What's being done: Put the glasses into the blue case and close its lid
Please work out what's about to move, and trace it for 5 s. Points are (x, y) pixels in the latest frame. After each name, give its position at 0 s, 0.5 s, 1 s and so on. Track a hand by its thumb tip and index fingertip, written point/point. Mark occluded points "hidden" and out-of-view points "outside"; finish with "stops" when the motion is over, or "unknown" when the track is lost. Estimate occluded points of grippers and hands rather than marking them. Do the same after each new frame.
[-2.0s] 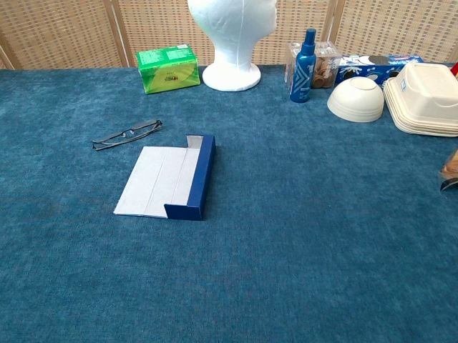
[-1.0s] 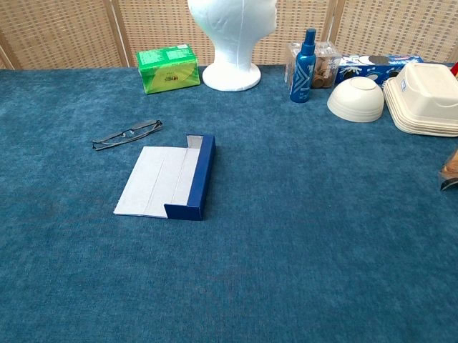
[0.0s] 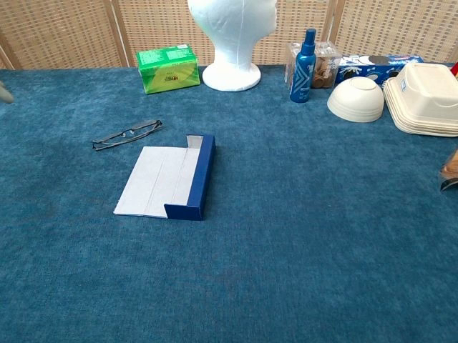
five-fingered robot hand: (0, 119)/(11, 100) (53, 123)/(63, 105) (95, 127)/(102, 108) (113, 133)/(118, 113) (127, 139)/(131, 121) (128, 137)/(132, 129) (129, 138)/(134, 134) (128, 139)/(132, 137) (127, 139)/(131, 137) (126, 132)/(129, 129) (125, 130)/(129, 127)

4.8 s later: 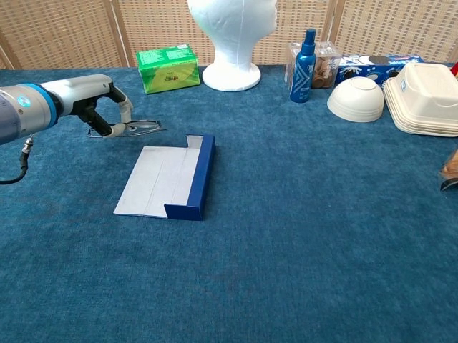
thin dark-framed glasses: (126, 129) (133, 139) (142, 151) (150, 161) (162, 173) (169, 177) (171, 178) (171, 178) (172, 178) (178, 176) (189, 175)
five-fingered robot hand: (124, 126)/(127, 123) (127, 136)/(132, 134) (139, 146)/(144, 145) (151, 156)/(156, 155) (162, 168)/(167, 166) (169, 174)/(175, 172) (167, 172)/(185, 158) (154, 169)/(181, 133) (145, 166)/(177, 112) (166, 162)/(193, 110) (181, 160)/(208, 105)

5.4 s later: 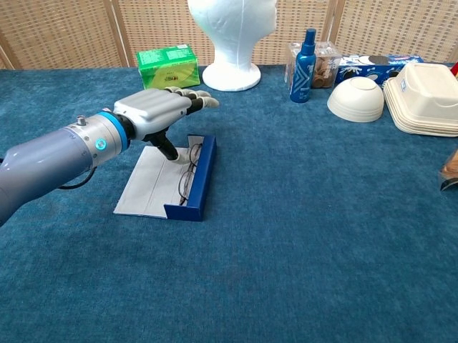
five-fingered robot hand: (192, 159)/(218, 104) (196, 163)/(225, 109) (188, 164)/(219, 109) (187, 161)/(216, 106) (188, 160)/(217, 106) (185, 161)/(213, 106) (180, 163)/(209, 109) (179, 166)/(207, 118) (197, 164)/(222, 125) (228, 172)/(250, 141) (234, 182)/(254, 155)

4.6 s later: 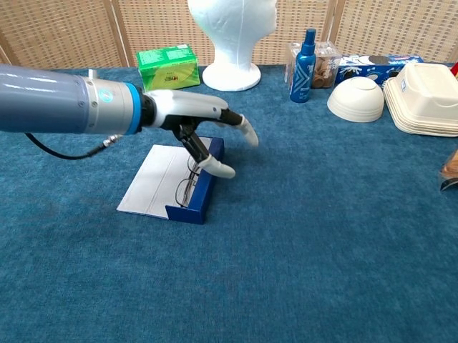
thin dark-framed glasses: (190, 179) (190, 179) (179, 182) (160, 190) (139, 203) (125, 215) (117, 219) (117, 219) (118, 227) (119, 238) (120, 246)
blue glasses case with white lining: (175, 180) (175, 180) (161, 188) (141, 203) (118, 223) (102, 241) (99, 245) (99, 246) (101, 255) (105, 268) (109, 279)
five-fingered robot hand: (234, 174)/(255, 145) (234, 184)/(253, 157) (201, 181)/(223, 155) (164, 187)/(189, 161) (125, 198)/(154, 171) (93, 212)/(127, 181) (74, 201)/(109, 168) (66, 212)/(100, 178) (60, 230)/(98, 192) (54, 250)/(100, 207) (48, 265)/(98, 219)

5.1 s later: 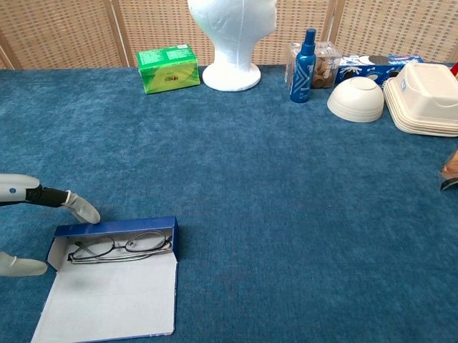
thin dark-framed glasses: (120, 247) (122, 252) (122, 252) (116, 258) (109, 267) (104, 273) (102, 276) (101, 280) (100, 284) stops
blue glasses case with white lining: (110, 281) (113, 284) (113, 284) (107, 292) (99, 301) (94, 307) (92, 310) (91, 314) (90, 318) stops
five-fingered robot hand: (47, 268)/(97, 222) (69, 247)/(112, 200) (93, 258)/(136, 211) (90, 276)/(139, 224) (75, 293)/(131, 236) (66, 305)/(126, 243) (47, 307)/(108, 243) (33, 315)/(98, 248) (28, 322)/(97, 252) (31, 282)/(91, 211) (6, 252)/(51, 184)

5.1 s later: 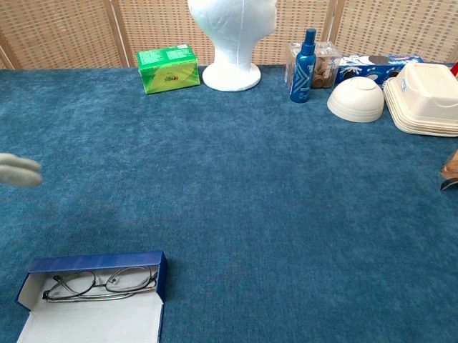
thin dark-framed glasses: (100, 284) (100, 284) (100, 284) (100, 284) (100, 284) (100, 284) (100, 284) (101, 284) (102, 284) (109, 278) (111, 277)
blue glasses case with white lining: (90, 319) (90, 319) (90, 319) (90, 319) (90, 319) (90, 319) (90, 319) (92, 316) (94, 314) (102, 304) (104, 297)
five-fingered robot hand: (0, 247)/(41, 180) outside outside (0, 342)/(4, 342) (0, 342)/(34, 322) (0, 342)/(52, 322) (14, 342)/(70, 325) (32, 342)/(89, 339) (47, 342)/(104, 342) (50, 342)/(106, 332) (36, 342)/(88, 335)

